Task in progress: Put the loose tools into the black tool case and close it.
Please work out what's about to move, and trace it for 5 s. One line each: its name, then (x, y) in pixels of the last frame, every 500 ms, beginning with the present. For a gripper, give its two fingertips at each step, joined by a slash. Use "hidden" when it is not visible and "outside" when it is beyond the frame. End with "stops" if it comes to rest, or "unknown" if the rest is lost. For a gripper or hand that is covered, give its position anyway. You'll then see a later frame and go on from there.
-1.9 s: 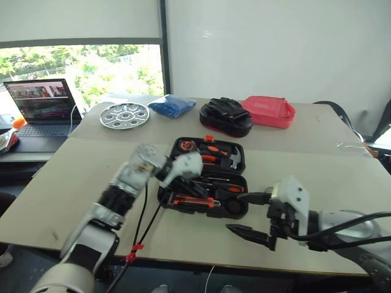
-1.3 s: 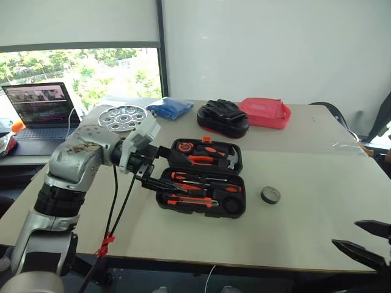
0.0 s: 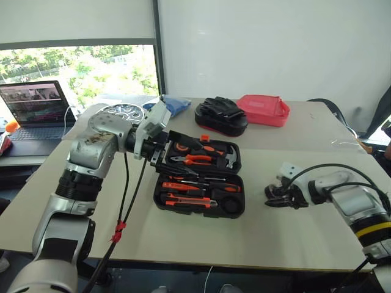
black tape roll: (273, 192) (260, 187) (229, 194) (230, 203) (231, 204) (232, 205) (232, 205) (232, 205) (236, 212) (241, 237) (242, 243)
black tool case: (202, 179) (202, 179) (202, 179) (202, 179) (202, 179) (202, 179) (202, 179) (202, 179) (204, 184) (204, 205) (204, 209)
left gripper: (199, 175)/(203, 146) (193, 187)/(199, 159) (191, 189)/(197, 160) (191, 188)/(197, 158) (192, 186)/(198, 157) (190, 185)/(196, 158) (176, 184)/(179, 168) (162, 182)/(163, 177) (160, 190)/(161, 187) (156, 213)/(156, 209) (163, 203)/(164, 200)
right gripper: (265, 203)/(269, 191) (254, 194)/(258, 188) (222, 204)/(226, 197) (224, 214)/(227, 203) (225, 225)/(228, 202) (227, 223)/(228, 199) (235, 208)/(236, 193) (243, 192)/(244, 187) (248, 196)/(248, 193) (252, 219)/(252, 215) (251, 210)/(256, 204)

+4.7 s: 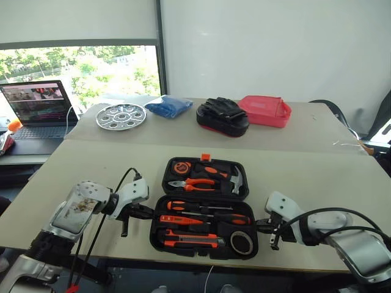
black tool case: (204, 209) (204, 209) (204, 209) (204, 209) (204, 209) (204, 209) (204, 209) (204, 209) (203, 209) (204, 204) (205, 196)
left gripper: (155, 217)/(155, 213) (169, 194)/(170, 191) (176, 180)/(177, 178) (171, 181)/(172, 178) (168, 184)/(170, 181) (170, 186)/(172, 183) (170, 185)/(171, 181) (169, 183)/(170, 180) (168, 183)/(169, 179) (167, 181)/(168, 178) (167, 175)/(168, 171)
right gripper: (254, 226)/(254, 222) (249, 199)/(258, 192) (246, 182)/(258, 175) (244, 182)/(250, 177) (242, 182)/(242, 178) (243, 186)/(244, 183) (242, 191)/(243, 188) (242, 191)/(243, 187) (243, 190)/(244, 186) (244, 187)/(245, 184) (247, 183)/(248, 179)

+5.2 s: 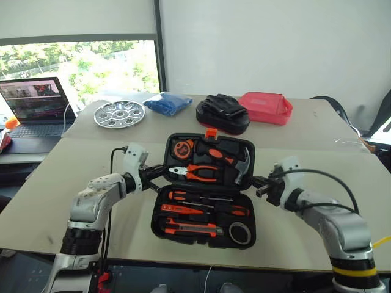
black tape roll: (240, 233) (236, 240) (237, 231) (236, 233) hidden hidden hidden hidden hidden hidden hidden
black tool case: (206, 192) (203, 197) (205, 193) (203, 209) (202, 214) (202, 215) (202, 216) (200, 214) stops
left gripper: (167, 172)/(168, 167) (162, 176)/(161, 172) (162, 175)/(159, 171) (158, 199)/(151, 177) (154, 199)/(149, 181) (151, 192)/(149, 183) (159, 176)/(159, 174) (167, 183)/(168, 180) (170, 189)/(172, 186) (166, 193)/(167, 191) (192, 182)/(193, 179)
right gripper: (248, 181)/(250, 178) (248, 188)/(250, 184) (248, 185)/(252, 181) (249, 207)/(258, 190) (249, 230)/(256, 215) (249, 251)/(252, 244) (245, 265)/(245, 263) (240, 250)/(241, 247) (238, 233)/(239, 231) (245, 222)/(246, 220) (236, 240)/(236, 237)

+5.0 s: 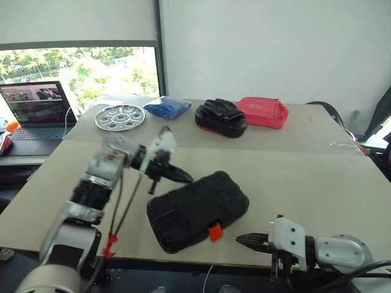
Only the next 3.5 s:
left gripper: (192, 182)/(193, 179) (196, 190)/(198, 188) (200, 198)/(202, 196) (202, 201)/(204, 199) (201, 201)/(203, 199) (202, 202)/(204, 200) stops
right gripper: (236, 240)/(236, 237) (227, 238)/(228, 236) (218, 237)/(219, 234) (214, 235)/(215, 233) (211, 235)/(212, 233) (212, 243)/(213, 241) (212, 241)/(214, 238) (212, 235)/(213, 233)

